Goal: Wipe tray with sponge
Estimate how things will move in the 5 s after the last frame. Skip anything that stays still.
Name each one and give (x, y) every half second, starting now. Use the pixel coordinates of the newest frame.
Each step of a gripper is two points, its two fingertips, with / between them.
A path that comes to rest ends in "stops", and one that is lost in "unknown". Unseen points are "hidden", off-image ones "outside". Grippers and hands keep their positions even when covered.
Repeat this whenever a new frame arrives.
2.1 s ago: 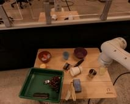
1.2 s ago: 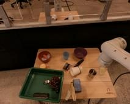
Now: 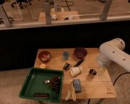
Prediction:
blue sponge: (77, 86) (77, 86) (77, 86) (77, 86) (77, 86) (77, 86) (78, 86) (77, 86) (76, 85) (69, 83) (62, 81)
peeled banana: (71, 92) (71, 92) (71, 92) (71, 92) (71, 92) (71, 92) (71, 92) (70, 92) (69, 91) (69, 90) (68, 88)
robot's right gripper: (99, 76)/(94, 61) (91, 77)/(82, 64) (85, 83)/(73, 74) (85, 85)/(73, 76) (84, 85)/(70, 78) (82, 87)/(69, 83) (84, 86)/(71, 82) (80, 86)/(72, 84) (77, 82)/(76, 82) (73, 77)/(72, 77) (65, 75)/(64, 74)

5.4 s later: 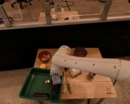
blue sponge: (56, 79) (43, 82) (34, 83) (35, 84) (38, 85) (38, 81) (36, 82) (33, 84) (37, 87) (42, 85) (39, 81)
robot's right gripper: (56, 76)/(55, 76) (40, 80)/(39, 80) (32, 81)/(31, 81) (33, 82)/(32, 82) (37, 83)/(36, 83) (36, 79)/(35, 80) (34, 80)/(34, 80) (30, 83)/(29, 83) (34, 85)/(33, 86) (40, 83)/(39, 84) (39, 78)/(38, 78)

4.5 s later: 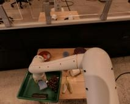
blue sponge: (42, 85) (39, 81) (35, 80) (35, 81) (38, 83) (41, 85) (41, 82) (37, 80) (32, 85) (35, 90) (41, 87)
dark rectangular bar: (40, 96) (40, 96) (39, 96) (40, 96) (41, 96) (42, 97) (43, 97) (43, 97) (43, 97) (43, 97) (45, 97)
robot's right gripper: (40, 83)/(39, 84) (39, 78)/(38, 78) (32, 77)/(31, 78) (29, 82)/(29, 82) (30, 87)/(29, 87) (38, 86)/(37, 86) (39, 80)/(39, 80) (34, 78)/(33, 78) (30, 84)/(29, 84) (32, 88)/(31, 89) (39, 85)/(38, 86)

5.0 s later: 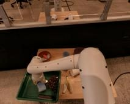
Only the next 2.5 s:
blue sponge: (41, 87) (41, 81) (36, 82) (33, 85) (35, 88) (39, 88)
silver wristwatch: (46, 81) (46, 78) stops
robot's right gripper: (39, 85)/(38, 86) (39, 80)/(38, 80) (32, 79)/(31, 80) (28, 84)/(28, 85) (31, 87)/(30, 88) (38, 86)/(37, 86)

